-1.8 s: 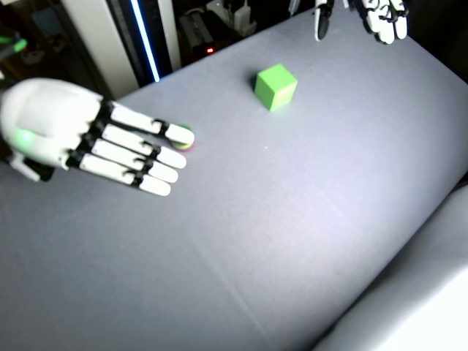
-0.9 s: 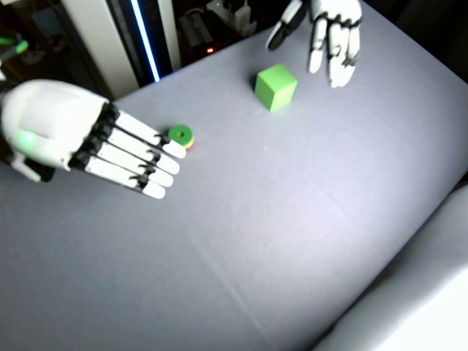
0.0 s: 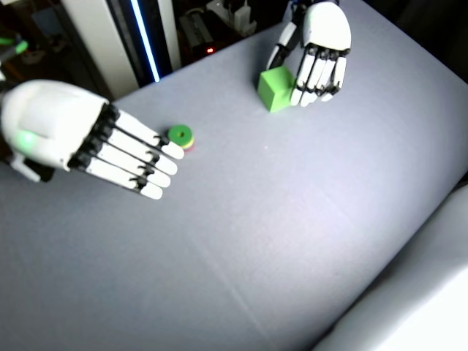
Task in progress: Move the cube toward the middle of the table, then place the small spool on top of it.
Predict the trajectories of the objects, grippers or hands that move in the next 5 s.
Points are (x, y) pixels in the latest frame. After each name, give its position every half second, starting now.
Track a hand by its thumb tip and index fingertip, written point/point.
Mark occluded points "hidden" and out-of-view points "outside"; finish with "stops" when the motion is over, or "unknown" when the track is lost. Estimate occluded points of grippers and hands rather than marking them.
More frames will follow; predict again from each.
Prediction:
green cube: (277, 88) (282, 91) (290, 92) (301, 96) (293, 111) (286, 126) (279, 135) (275, 138) stops
left robot hand: (134, 134)/(182, 155) (134, 134)/(182, 155) (134, 135)/(182, 155) (134, 136)/(183, 157) (134, 137)/(182, 157) (134, 137)/(182, 158) (135, 137)/(181, 159) (143, 133)/(188, 149) (156, 128)/(197, 135) (164, 126)/(203, 127) (171, 124)/(206, 122)
right robot hand: (270, 72)/(294, 104) (279, 73)/(299, 103) (289, 74)/(306, 101) (300, 76)/(317, 101) (294, 91)/(309, 119) (288, 106)/(301, 136) (283, 110)/(302, 142) (284, 91)/(317, 118) (297, 65)/(339, 81) (310, 47)/(358, 54) (321, 33)/(374, 31)

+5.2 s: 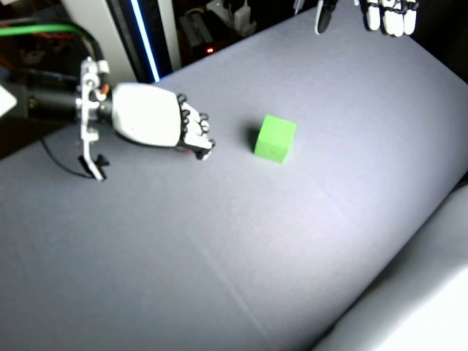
small multicolored spool: (181, 137) (181, 137) hidden hidden hidden hidden hidden hidden hidden (277, 124) (277, 124)
left robot hand: (171, 127)/(203, 127) (172, 128)/(200, 131) (171, 129)/(193, 134) (183, 131)/(208, 135) (224, 124)/(250, 129) (255, 116)/(280, 121) (267, 117)/(291, 122) (269, 117)/(293, 123) (269, 116)/(294, 121) (266, 115)/(303, 119) (263, 113)/(312, 115)
right robot hand: (320, 32)/(374, 29) (319, 31)/(374, 26) (319, 31)/(374, 25) (321, 32)/(375, 26) (321, 35)/(372, 33) (321, 37)/(369, 38) (319, 38)/(368, 40) (319, 38)/(369, 39) (318, 38)/(370, 38) stops

